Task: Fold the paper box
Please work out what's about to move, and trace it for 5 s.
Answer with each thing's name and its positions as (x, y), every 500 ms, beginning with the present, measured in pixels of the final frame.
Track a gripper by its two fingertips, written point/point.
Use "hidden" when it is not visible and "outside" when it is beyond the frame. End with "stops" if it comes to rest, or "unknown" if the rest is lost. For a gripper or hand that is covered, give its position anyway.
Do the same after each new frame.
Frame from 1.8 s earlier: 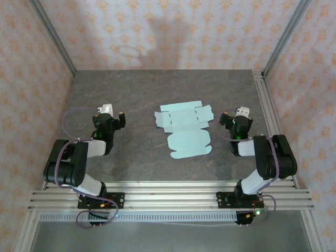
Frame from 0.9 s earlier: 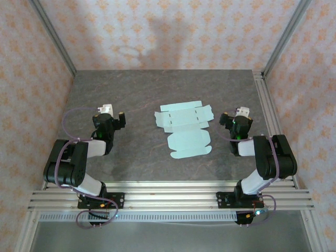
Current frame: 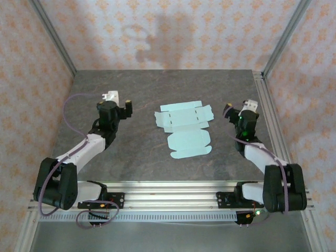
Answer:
light blue paper box: (186, 128) (186, 128) (186, 128) (185, 127) (181, 126) (176, 127) (176, 127) (176, 126) (176, 126) (174, 128) (173, 129)
robot's left gripper: (107, 102)/(126, 102) (133, 111)/(149, 106) (152, 119)/(161, 115) (159, 120)/(160, 119) (153, 113)/(154, 113) (149, 111)/(159, 111) (153, 122)/(170, 118) (168, 142)/(183, 136) (163, 139)/(178, 132) (149, 134)/(164, 129) (151, 131)/(167, 126)
robot's right gripper: (231, 105)/(249, 111) (223, 107)/(239, 114) (216, 111)/(230, 118) (215, 112)/(229, 119) (214, 109)/(227, 115) (198, 108)/(213, 108) (186, 101)/(201, 99) (179, 105)/(193, 104) (180, 110)/(195, 110) (186, 125)/(201, 126) (192, 116)/(207, 119)

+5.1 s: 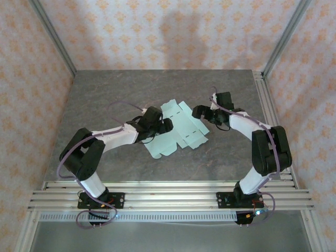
robot's left gripper: (156, 129)/(169, 125) (169, 127)/(172, 126) (168, 129)/(171, 127) (168, 127)/(171, 126) (168, 127)/(171, 126) (169, 127)/(171, 126) (169, 127)/(172, 126) (169, 127)/(172, 126) (162, 129)/(169, 126) (148, 129)/(160, 125) (138, 133)/(153, 126)
robot's right gripper: (194, 114)/(209, 118) (196, 114)/(209, 119) (193, 115)/(203, 117) (190, 116)/(199, 118) (193, 117)/(197, 118) (194, 118)/(198, 117) (194, 119)/(197, 118) (194, 118)/(195, 117) (195, 119)/(195, 119) (194, 118)/(194, 118) (193, 114)/(194, 114)

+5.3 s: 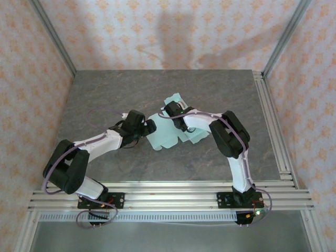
light blue paper box: (173, 122) (173, 123) (173, 124) (170, 124) (166, 124) stops
robot's left gripper: (136, 133)/(152, 126) (136, 133)/(152, 126) (136, 134)/(152, 126) (140, 120)/(156, 114) (149, 102)/(165, 95) (163, 87)/(176, 82) (172, 90)/(186, 86) (172, 96)/(186, 92) (173, 100)/(183, 98) (174, 103)/(181, 100) (175, 103)/(180, 100)
robot's right gripper: (194, 116)/(194, 116) (195, 115)/(195, 115) (194, 116)/(194, 116) (191, 118)/(191, 118) (189, 114)/(189, 114) (187, 115)/(187, 115) stops

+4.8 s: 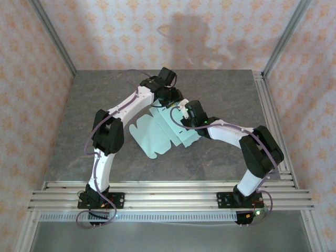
robot's left gripper: (175, 103)/(181, 100) (175, 103)/(180, 100) (178, 102)/(178, 102) (177, 102)/(178, 102) (177, 102)/(178, 102) (165, 105)/(174, 100) (147, 101)/(159, 96) (150, 104)/(163, 102) (156, 109)/(167, 105) (155, 110)/(167, 105) (137, 101)/(154, 98)

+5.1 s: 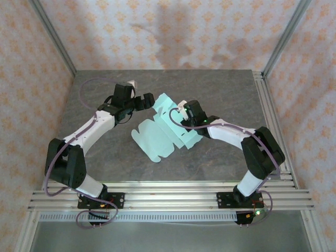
robot's left gripper: (135, 103)/(152, 99) (128, 104)/(144, 99) (135, 107)/(146, 103) (142, 112)/(153, 109) (142, 116)/(153, 114) (142, 117)/(153, 115) (141, 117)/(152, 115) (144, 120)/(154, 118) (145, 119)/(155, 118) (144, 119)/(154, 119) (142, 116)/(151, 117)
robot's right gripper: (187, 117)/(188, 117) (186, 118)/(187, 118) (184, 117)/(184, 117) (183, 116)/(183, 116) (181, 114)/(181, 114) (179, 112)/(179, 112) (178, 113)/(178, 113) (178, 115)/(178, 115) (178, 116)/(178, 116) (177, 115)/(177, 115) (174, 112)/(174, 112)

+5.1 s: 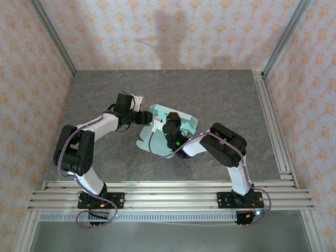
robot's left gripper: (142, 116)/(151, 117) (142, 117)/(150, 118) (143, 114)/(151, 116) (147, 116)/(154, 117) (152, 116)/(158, 118) (154, 117)/(158, 118) (153, 116)/(158, 118) (154, 116)/(157, 116) (154, 116)/(157, 117) (155, 116)/(156, 116) (152, 116)/(152, 116)
robot's right gripper: (173, 112)/(173, 112) (173, 111)/(173, 111) (175, 112)/(175, 112) (175, 112)/(175, 112) (175, 112)/(175, 112) (176, 112)/(176, 112) (175, 111)/(175, 111) (175, 111)/(175, 111) (174, 111)/(174, 111) (170, 117)/(173, 109) (166, 117)/(177, 107)

